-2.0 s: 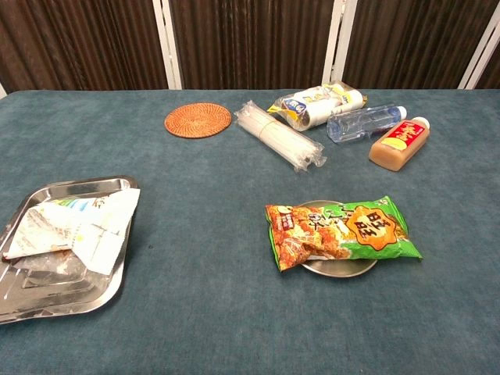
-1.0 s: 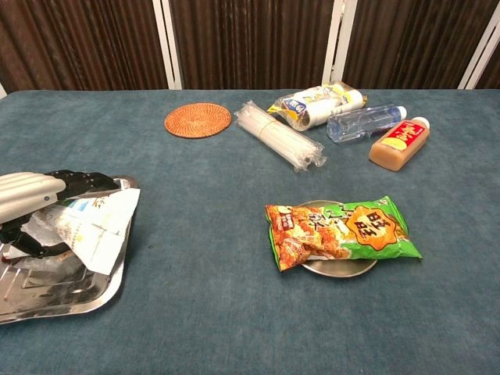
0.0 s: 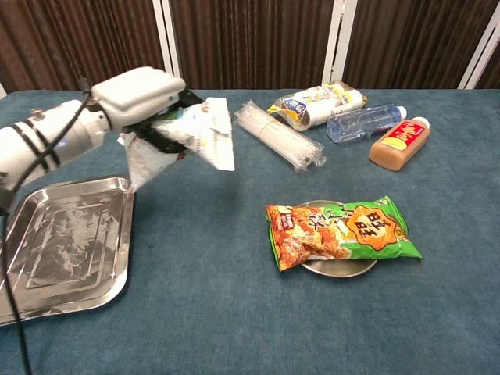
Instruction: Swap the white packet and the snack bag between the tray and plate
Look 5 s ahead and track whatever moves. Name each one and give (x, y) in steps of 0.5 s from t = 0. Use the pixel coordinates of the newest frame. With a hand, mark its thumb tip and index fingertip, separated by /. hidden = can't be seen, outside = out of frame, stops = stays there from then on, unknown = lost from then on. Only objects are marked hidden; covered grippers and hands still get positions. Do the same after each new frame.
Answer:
white packet: (180, 139) (255, 148) (262, 166) stops
green and orange snack bag: (340, 233) (340, 233) (340, 233) (340, 233) (340, 233) (340, 233) (340, 233) (359, 233) (364, 199) (255, 227) (181, 261)
round metal plate: (330, 238) (330, 238) (330, 238) (330, 238) (330, 238) (330, 238) (329, 238) (333, 244) (340, 271) stops
left robot hand: (184, 148)/(204, 107) (252, 159)/(287, 107) (235, 177)/(270, 129) (120, 198)/(164, 137) (0, 215)/(17, 141) outside outside outside outside outside outside
right robot hand: outside outside outside (498, 246)/(482, 151) (418, 253)/(376, 151) (362, 274)/(327, 188) (348, 259)/(330, 204) (341, 247)/(338, 200) (342, 213)/(352, 162) (237, 244)/(238, 186) (179, 272)/(153, 185)

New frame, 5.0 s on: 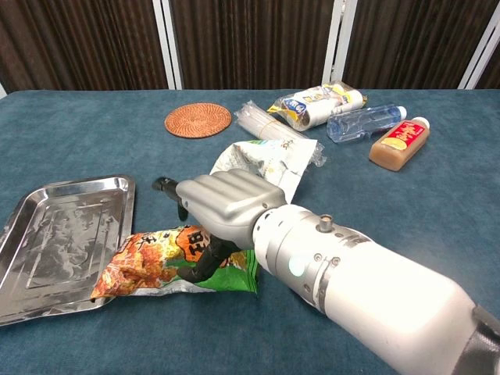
white packet: (262, 166) (262, 166) (262, 166) (261, 168) (261, 175) (266, 173) (299, 152) (360, 176) (392, 248) (375, 261) (375, 261)
green and orange snack bag: (181, 261) (184, 267) (184, 271) stops
right robot hand: (179, 272)/(153, 185) (218, 236)/(196, 148) (225, 185)/(220, 115) (225, 190)/(227, 136) (226, 189)/(232, 150) (231, 174)/(242, 142) (252, 151)/(265, 116) (299, 175)/(307, 135) (332, 245)/(326, 195) (346, 251)/(310, 166) (409, 220)/(371, 123)

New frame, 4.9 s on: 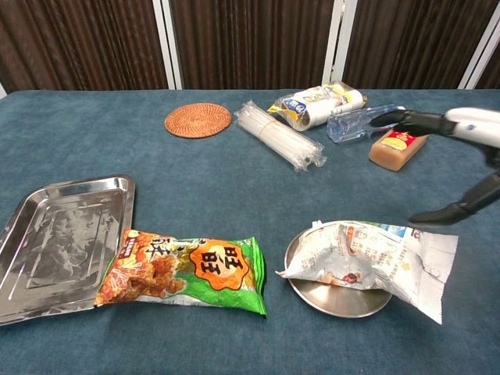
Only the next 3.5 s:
green and orange snack bag: (184, 272) (184, 272) (184, 272) (178, 276) (162, 261) (120, 210) (66, 217) (52, 221)
left robot hand: outside (52, 307)/(123, 210) (159, 318)/(223, 236) (183, 300)/(222, 252) (184, 269)/(206, 235) (147, 215)/(166, 181) (88, 215)/(113, 187) (66, 238)/(105, 175)

